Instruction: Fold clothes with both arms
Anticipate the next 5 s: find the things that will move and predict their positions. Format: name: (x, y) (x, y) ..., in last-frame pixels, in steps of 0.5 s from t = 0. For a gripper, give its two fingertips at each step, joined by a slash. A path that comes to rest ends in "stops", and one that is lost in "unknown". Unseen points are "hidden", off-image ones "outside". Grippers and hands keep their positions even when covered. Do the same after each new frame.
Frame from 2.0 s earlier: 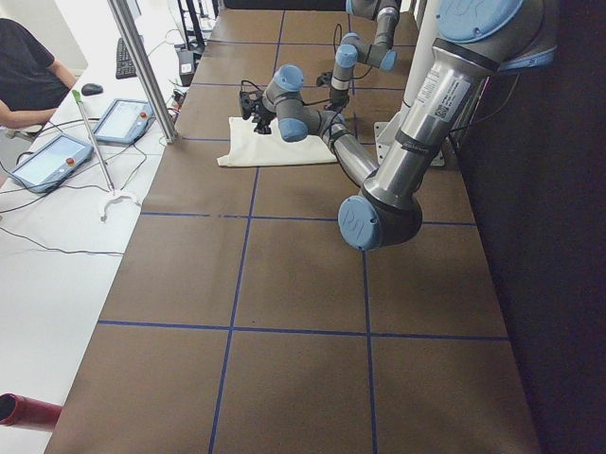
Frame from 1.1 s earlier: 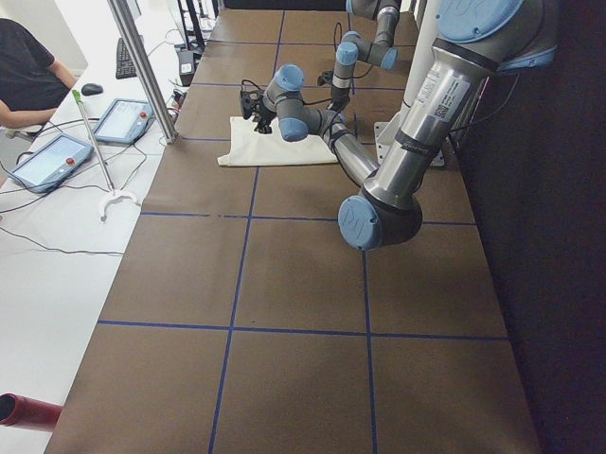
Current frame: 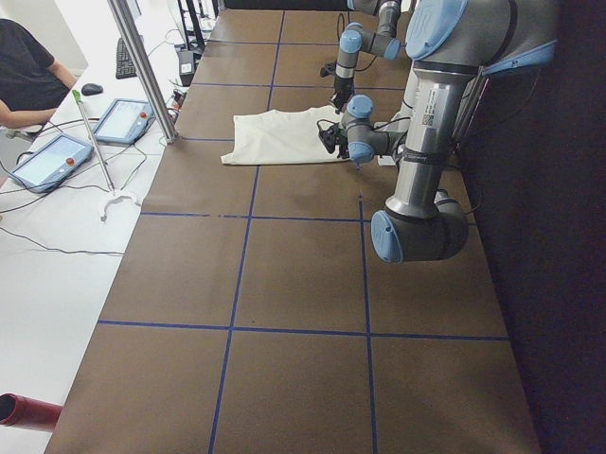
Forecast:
cream shirt: (289, 137) (289, 137) (289, 137) (289, 137) (291, 137) (290, 137) (282, 138) (276, 139) (271, 138) stops
robot's left gripper: (339, 157)/(333, 147) (352, 159)/(347, 151) (354, 160)/(350, 153) (351, 155)/(351, 154) (355, 132)/(355, 131) (321, 122)/(321, 122) (285, 124)/(285, 123) (261, 132)/(261, 131) (238, 148)/(236, 144) (237, 142)/(233, 122) (238, 141)/(234, 119)
robot's right gripper: (338, 115)/(338, 115) (338, 115)/(338, 115) (338, 115)/(338, 115) (339, 115)/(339, 115) (345, 111)/(345, 111) (321, 96)/(321, 95) (286, 101)/(287, 101) (270, 108)/(271, 108) (252, 112)/(256, 110) (250, 110)/(262, 105) (272, 125)/(274, 124)

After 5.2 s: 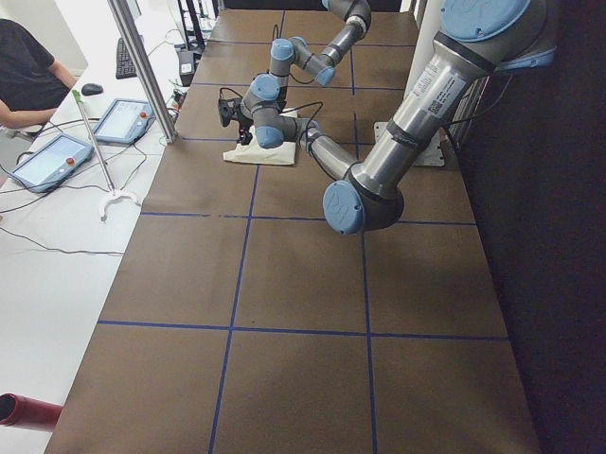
robot's left gripper: (239, 142)/(234, 119) (239, 144)/(234, 121) (240, 144)/(235, 122) (253, 138)/(247, 118) (267, 130)/(265, 123) (274, 129)/(274, 129) (251, 138)/(251, 138) (227, 133)/(227, 133) (256, 132)/(256, 132) (268, 145)/(268, 145) (240, 159)/(240, 159)
robot's right gripper: (273, 126)/(273, 126) (259, 127)/(259, 127) (233, 113)/(233, 113) (232, 82)/(232, 82) (238, 69)/(238, 69) (240, 68)/(240, 68) (240, 69)/(240, 69) (241, 69)/(241, 69) (249, 64)/(249, 64) stops

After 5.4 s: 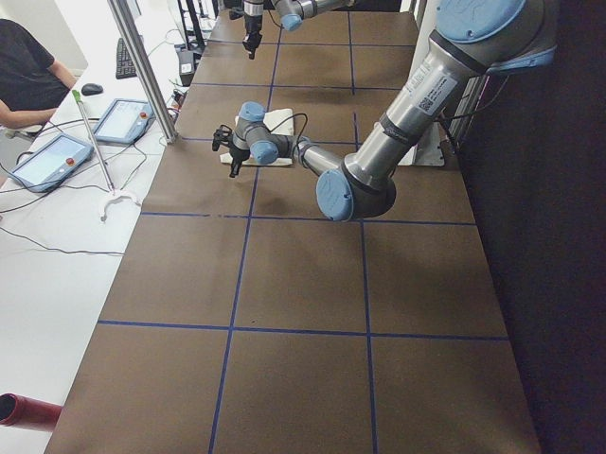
robot's left gripper: (232, 176)/(232, 176) (212, 171)/(212, 171) (210, 202)/(210, 200) (211, 278)/(223, 253) (264, 305)/(270, 270) (274, 307)/(279, 272) stops
robot's right gripper: (252, 60)/(252, 60) (249, 43)/(249, 43) (259, 17)/(259, 17) (281, 0)/outside (295, 3)/outside (299, 7)/outside stops

